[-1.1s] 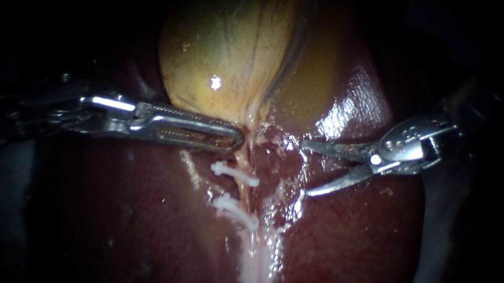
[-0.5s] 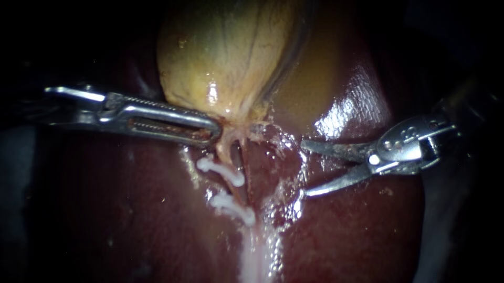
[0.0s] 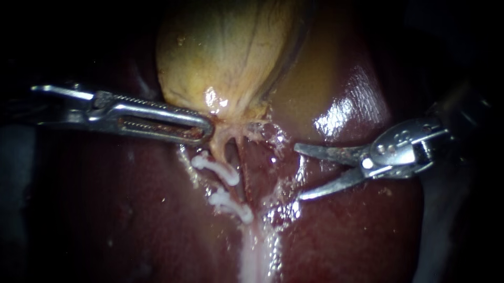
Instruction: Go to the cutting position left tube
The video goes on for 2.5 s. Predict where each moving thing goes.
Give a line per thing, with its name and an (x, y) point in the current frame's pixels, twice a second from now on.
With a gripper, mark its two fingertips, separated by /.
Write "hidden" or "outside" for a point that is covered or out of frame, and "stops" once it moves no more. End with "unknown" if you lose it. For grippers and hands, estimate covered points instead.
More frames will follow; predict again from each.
right gripper: (295, 147)/(298, 197) (258, 164)/(259, 213) (228, 175)/(224, 220) (212, 178)/(201, 213) (196, 182)/(180, 199) (188, 187)/(169, 198)

